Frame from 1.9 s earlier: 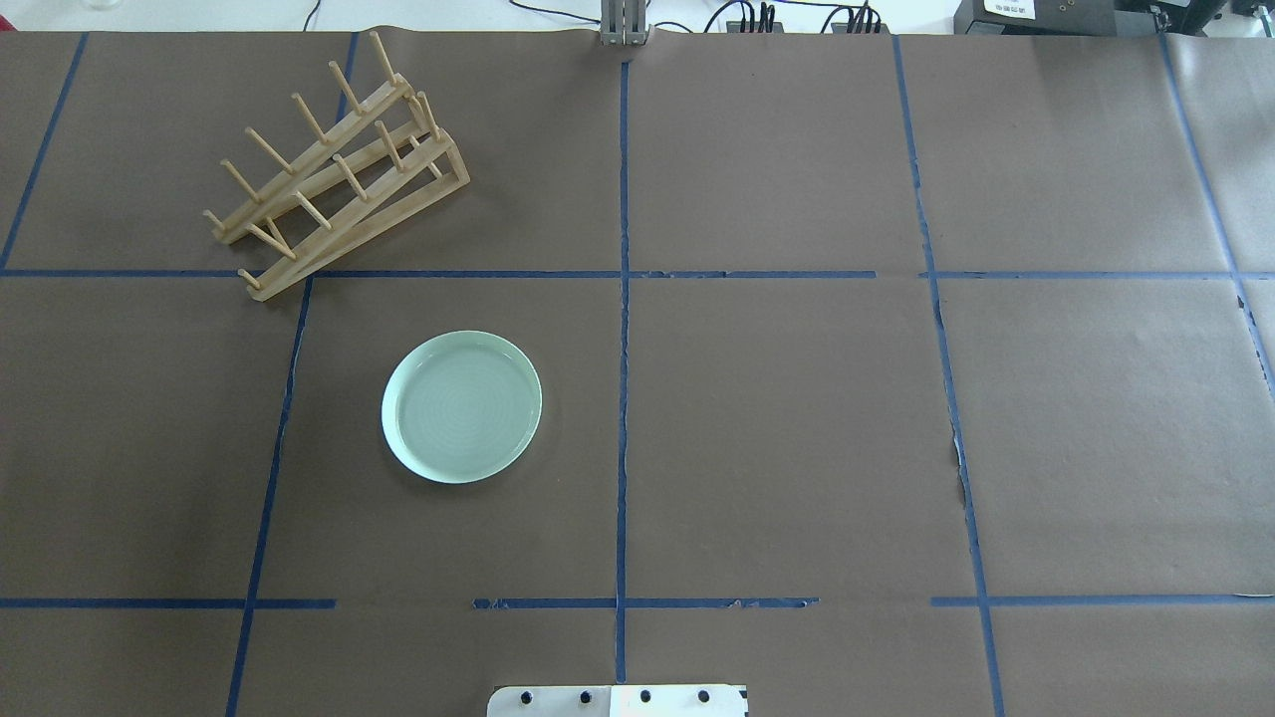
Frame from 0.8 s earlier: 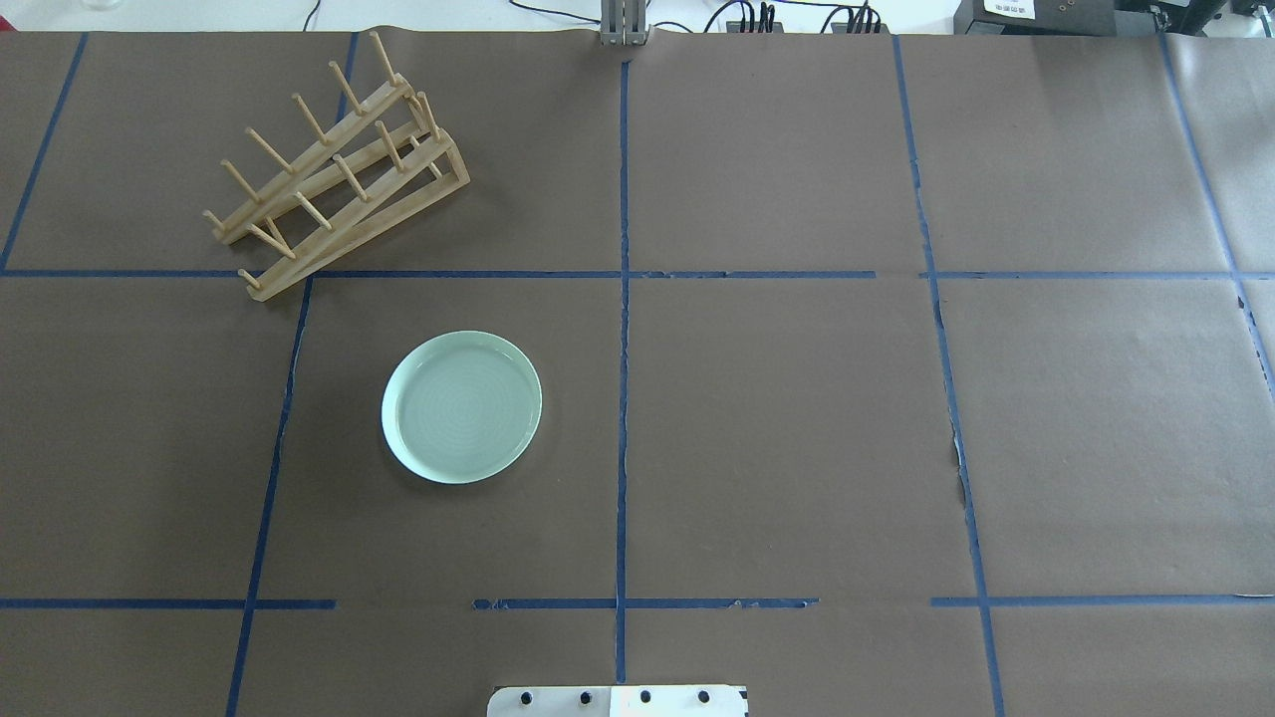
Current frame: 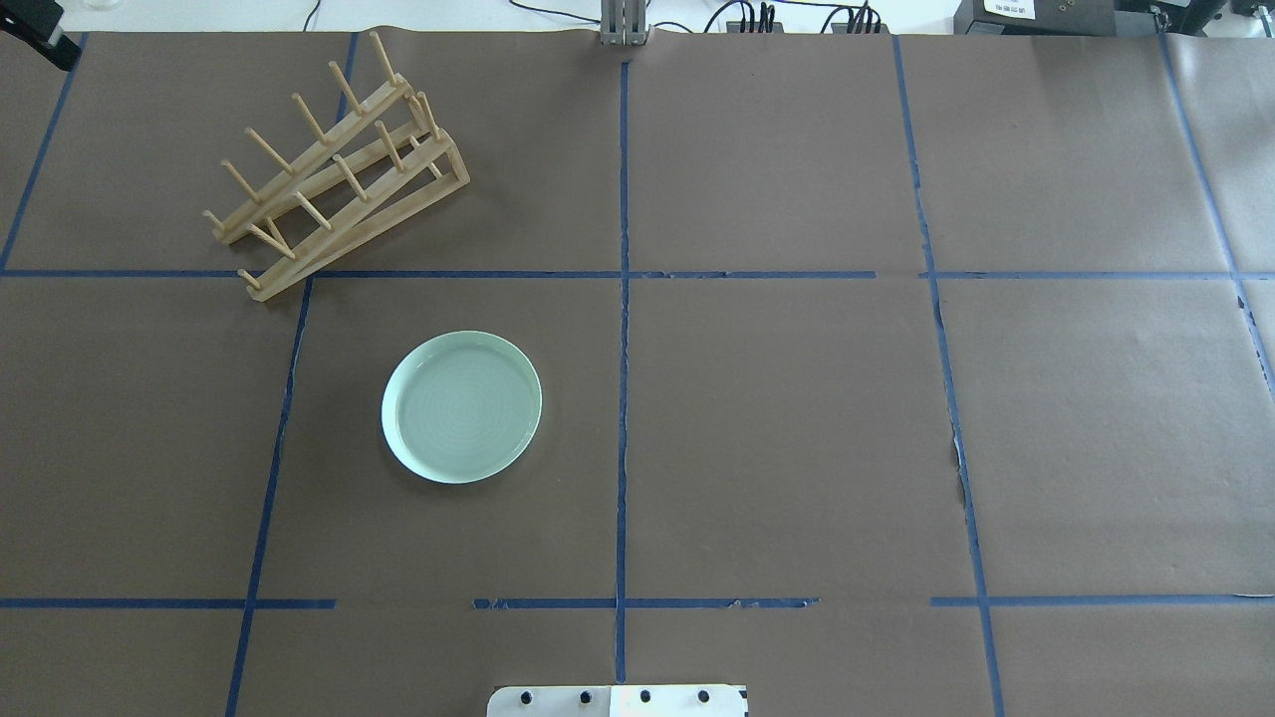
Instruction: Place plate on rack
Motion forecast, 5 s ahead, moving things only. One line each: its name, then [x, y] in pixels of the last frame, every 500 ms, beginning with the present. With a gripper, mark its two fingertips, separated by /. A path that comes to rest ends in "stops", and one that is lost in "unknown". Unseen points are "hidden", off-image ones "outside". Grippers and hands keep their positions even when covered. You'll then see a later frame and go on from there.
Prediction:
robot's left gripper: outside/[61, 62] [167, 149]/[264, 163] [321, 268]/[415, 273] [443, 367]/[532, 367] [465, 390]/[550, 392] [475, 410]/[556, 409] [490, 427]/[566, 424] [498, 426]/[571, 423] [511, 425]/[562, 423] [532, 423]/[543, 422] [532, 393]/[534, 393]

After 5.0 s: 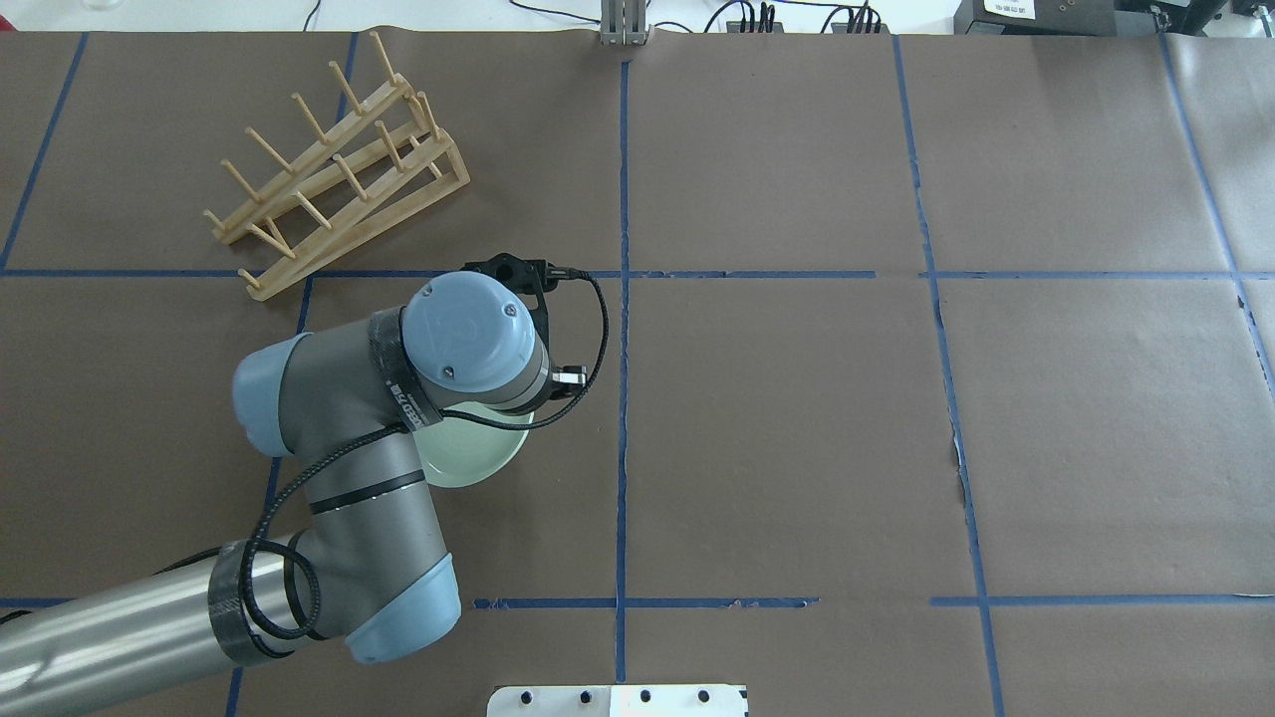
pale green plate: [460, 412] [405, 307] [366, 217] [352, 146] [346, 105] [334, 57] [334, 17] [345, 4] [350, 5] [354, 15] [361, 32]
robot's left gripper: [533, 396]/[535, 396] [483, 285]/[486, 285] [420, 142]/[423, 141] [389, 45]/[391, 43] [326, 17]/[326, 15] outside outside outside outside outside outside

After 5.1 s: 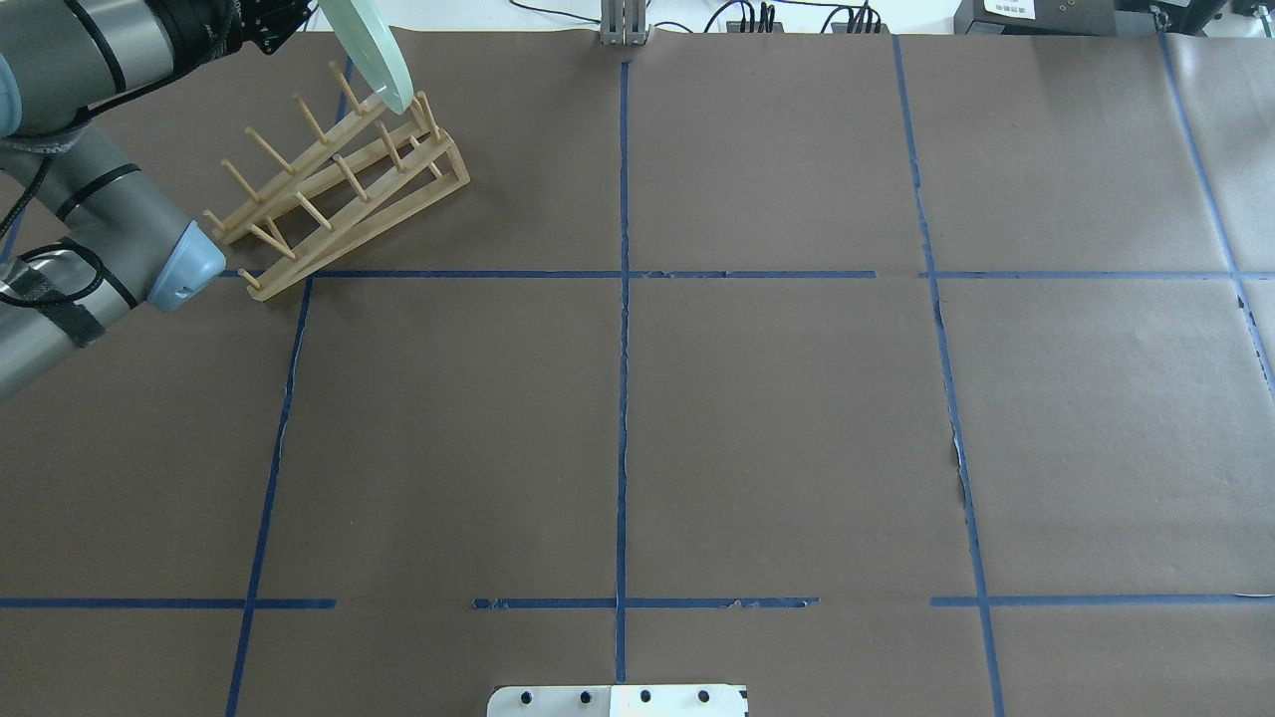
pale green plate: [363, 38] [371, 59] [381, 84] stops
robot's left gripper: outside outside [355, 20]/[357, 7] [340, 49]/outside [291, 21]/outside [173, 26]/outside [30, 75]/[102, 81] outside outside outside outside

